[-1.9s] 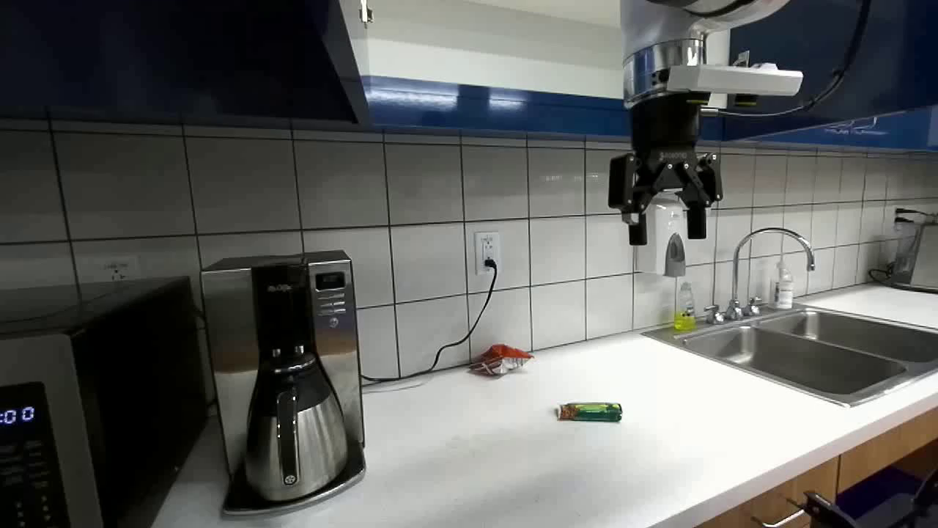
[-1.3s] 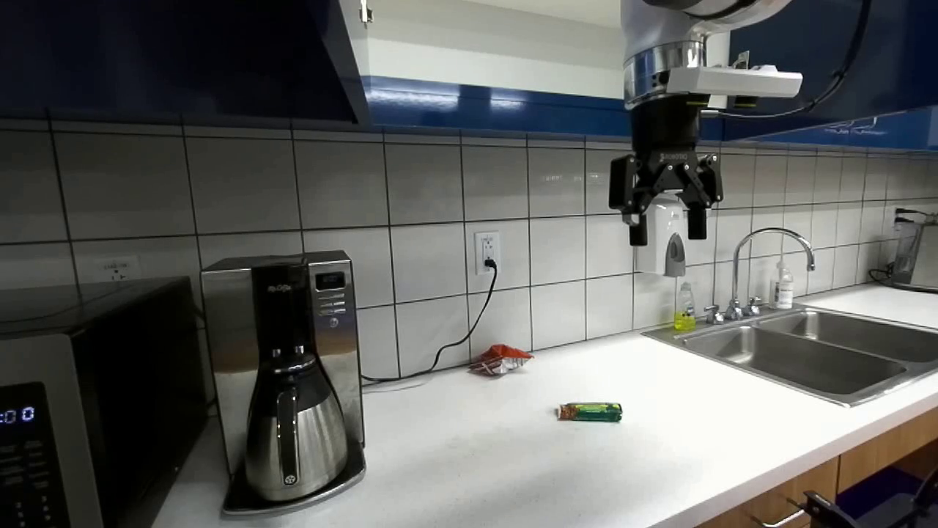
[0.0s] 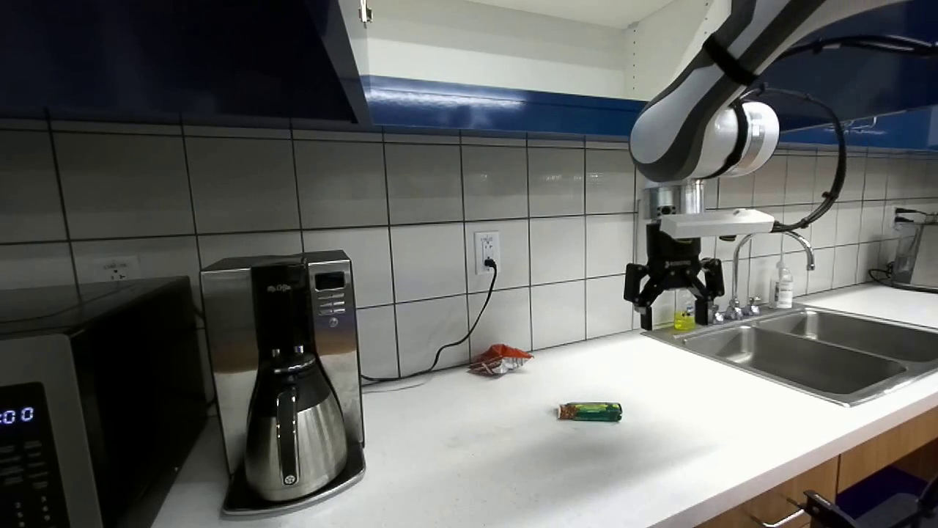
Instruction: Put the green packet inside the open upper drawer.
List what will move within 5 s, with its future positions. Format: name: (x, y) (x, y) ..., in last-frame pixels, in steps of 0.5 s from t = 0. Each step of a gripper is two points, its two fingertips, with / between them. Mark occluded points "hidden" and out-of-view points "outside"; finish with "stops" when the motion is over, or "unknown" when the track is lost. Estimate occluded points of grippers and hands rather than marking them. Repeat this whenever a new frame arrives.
gripper: (699, 323)/(651, 328) (672, 355)/(628, 361) (656, 373)/(614, 380) (637, 384)/(597, 392) (630, 390)/(591, 398) (630, 390)/(591, 398) (628, 389)/(594, 400) (628, 386)/(604, 403) (619, 383)/(605, 404) (600, 388)/(594, 409) (596, 396)/(594, 417)

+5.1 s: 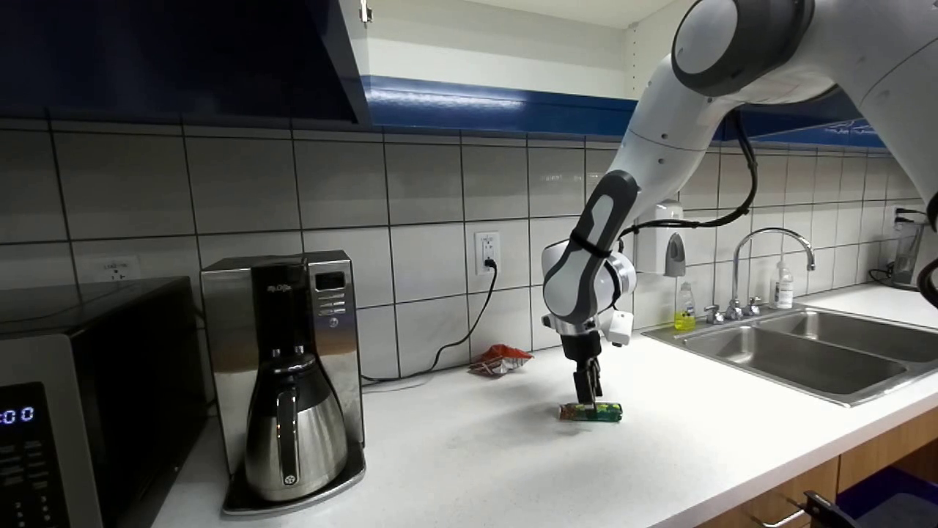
green snack packet: (589, 412) (589, 412) (590, 414) (589, 414) (589, 403) (589, 391) (591, 381) (601, 376) (609, 361) (617, 347) (623, 328)
gripper: (596, 397)/(595, 418) (597, 400)/(596, 421) (598, 411)/(597, 423) (598, 413)/(597, 423) (597, 412)/(596, 421) (593, 394)/(592, 404) (597, 380)/(597, 389) (609, 377)/(605, 386) (620, 373)/(609, 381) (633, 364)/(618, 371) (632, 329)/(615, 335)

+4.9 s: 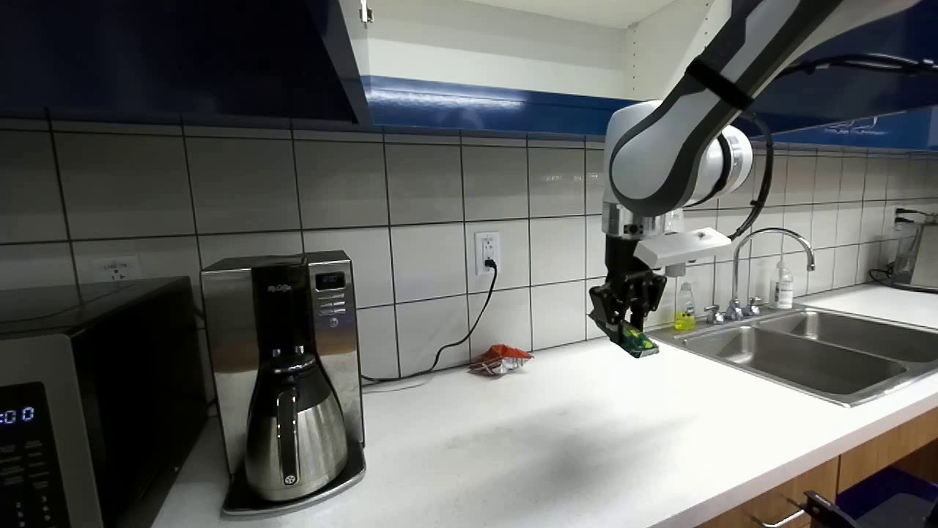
green snack packet: (624, 334) (615, 286) (608, 236) (601, 181) (594, 134) (581, 93) (562, 76) (547, 71) (536, 71) stops
gripper: (633, 335)/(617, 341) (625, 289)/(607, 294) (618, 239)/(599, 241) (610, 185)/(589, 186) (602, 138)/(580, 137) (587, 97)/(566, 95) (569, 80)/(549, 77) (555, 76)/(535, 74) (543, 81)/(524, 78) stops

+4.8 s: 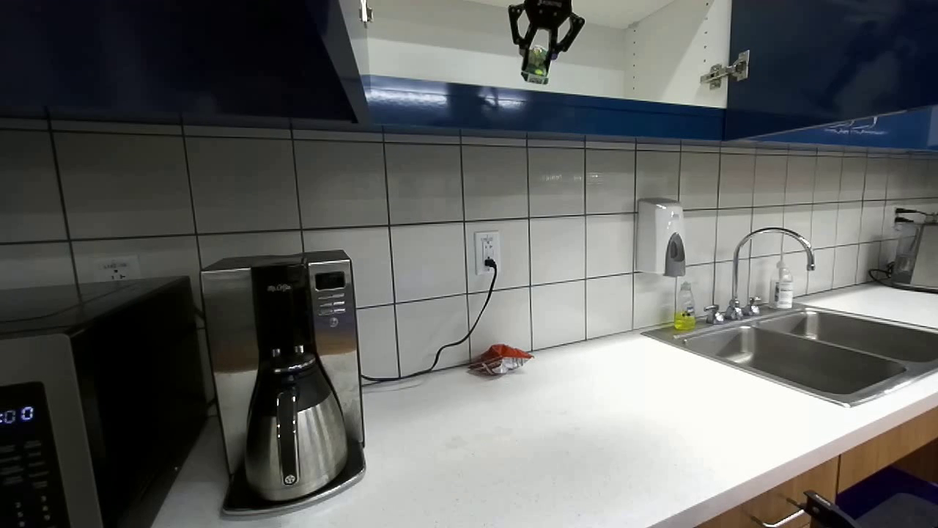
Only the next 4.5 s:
green snack packet: (535, 66) (533, 76) (532, 88) stops
gripper: (544, 73)/(525, 71) (542, 84)/(523, 82) (555, 78)/(514, 74) (563, 69)/(520, 64) (582, 64)/(536, 59) (598, 86)/(550, 83) (619, 144)/(570, 142) (641, 237)/(593, 238) (663, 325)/(620, 334) (673, 366)/(639, 382)

